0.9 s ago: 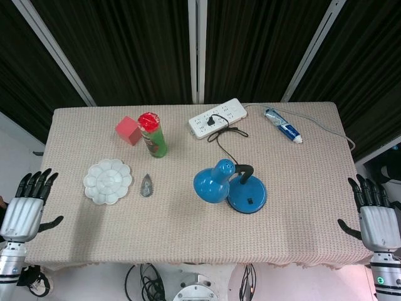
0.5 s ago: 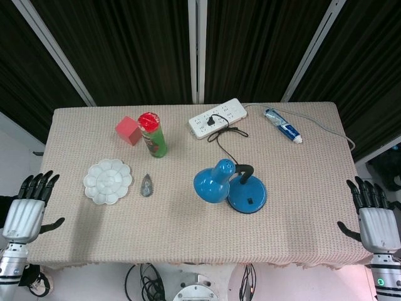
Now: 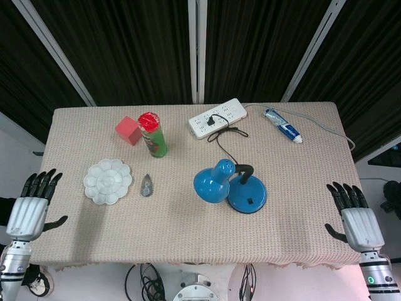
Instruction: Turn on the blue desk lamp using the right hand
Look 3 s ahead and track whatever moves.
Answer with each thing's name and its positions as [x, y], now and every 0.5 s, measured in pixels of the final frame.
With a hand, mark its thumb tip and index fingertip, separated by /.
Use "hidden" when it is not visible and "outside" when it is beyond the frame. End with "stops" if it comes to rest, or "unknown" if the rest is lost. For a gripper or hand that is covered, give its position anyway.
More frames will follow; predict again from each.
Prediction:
right robot hand: [326, 225]/[328, 185] [293, 232]/[283, 198] [272, 232]/[260, 201] [265, 232]/[251, 201] [264, 231]/[249, 201] [265, 233]/[250, 201] [274, 222]/[264, 190]

